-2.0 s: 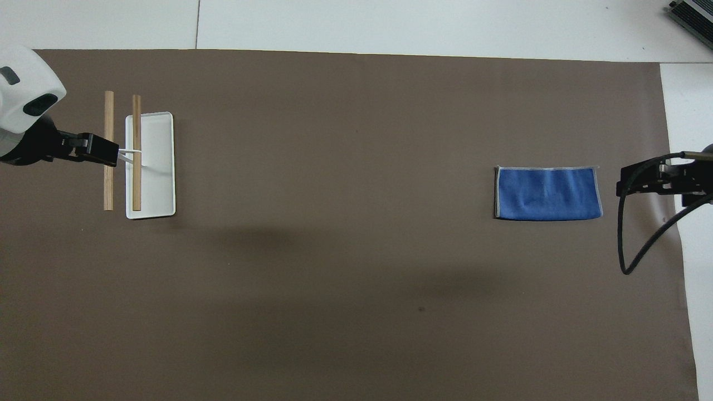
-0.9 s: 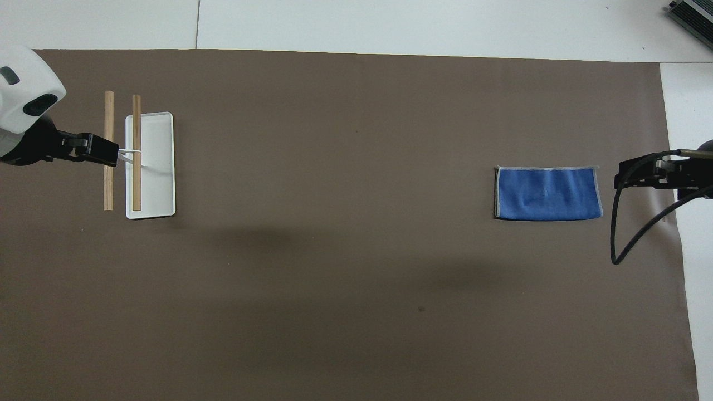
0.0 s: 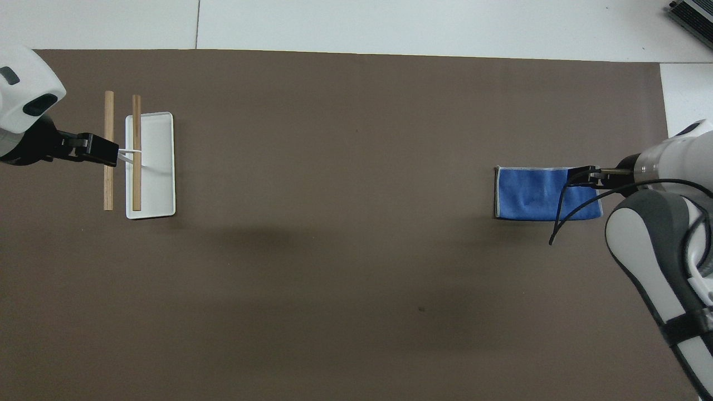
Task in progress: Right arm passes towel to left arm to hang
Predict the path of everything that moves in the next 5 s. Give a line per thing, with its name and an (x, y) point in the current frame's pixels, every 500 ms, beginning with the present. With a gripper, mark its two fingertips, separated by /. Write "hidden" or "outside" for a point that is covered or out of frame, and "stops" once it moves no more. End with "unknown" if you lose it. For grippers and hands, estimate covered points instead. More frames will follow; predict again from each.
blue towel: (548, 194) (548, 194) (548, 194) (548, 194) (549, 191) (521, 180) (466, 168) (403, 165) (357, 162) (327, 168) (313, 179)
robot's left gripper: (112, 159)/(52, 155) (112, 159)/(52, 155) (112, 159)/(52, 154) (112, 159)/(52, 154) (112, 159)/(52, 154) (112, 159)/(52, 154) (114, 159)/(54, 154) (129, 168)/(73, 168) (198, 164)/(161, 188) (255, 145)/(235, 186) (291, 140)/(281, 186)
robot's right gripper: (616, 187)/(570, 181) (580, 189)/(540, 184) (565, 192)/(527, 188) (561, 194)/(528, 190) (545, 189)/(541, 189) (526, 178)/(524, 178) (473, 164)/(471, 164) (408, 163)/(406, 163) (363, 158)/(361, 157) (336, 166)/(334, 165) (323, 177)/(321, 175)

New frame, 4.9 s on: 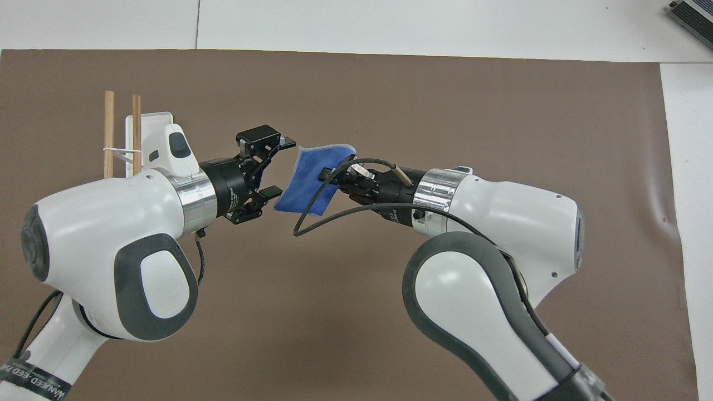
blue towel: (313, 179) (313, 179) (313, 179) (313, 179) (314, 179) (320, 179) (314, 184) (249, 185) (189, 161) (140, 153) (117, 150)
robot's left gripper: (289, 140)/(279, 185) (292, 140)/(282, 186) (299, 156)/(286, 200) (302, 166)/(286, 210) (302, 168)/(292, 202) (300, 183)/(299, 188) (289, 179)/(289, 180) (236, 154)/(236, 155) (154, 138)/(154, 139) (88, 118)/(88, 119) (46, 123)/(46, 124)
robot's right gripper: (323, 176)/(322, 175) (323, 177)/(321, 175) (323, 177)/(321, 175) (323, 177)/(321, 175) (323, 176)/(321, 175) (324, 176)/(322, 175) (333, 180)/(329, 175) (385, 192)/(358, 173) (481, 212)/(436, 206) (523, 203)/(474, 199) (552, 187)/(499, 183)

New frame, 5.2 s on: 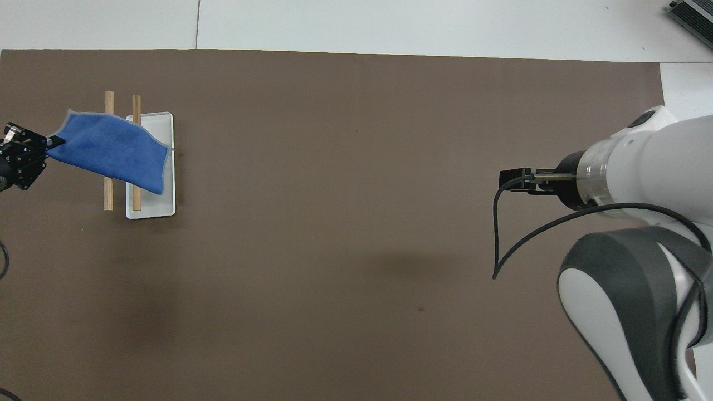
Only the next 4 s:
blue towel: (114, 149) (124, 155) (129, 155) stops
robot's left gripper: (57, 139)/(57, 140) (79, 158)/(78, 162) (64, 147)/(63, 176) (43, 147)/(38, 181) (23, 145)/outside (77, 140)/(31, 161) (100, 156)/(53, 163) (102, 153)/(38, 160) (105, 166)/(42, 169)
robot's right gripper: (560, 188)/(506, 183) (599, 184)/(543, 176) (627, 180)/(570, 169) (653, 178)/(595, 166) (666, 175)/(608, 163) (662, 181)/(604, 169) (661, 181)/(603, 169) (667, 182)/(607, 171) (662, 189)/(601, 181)

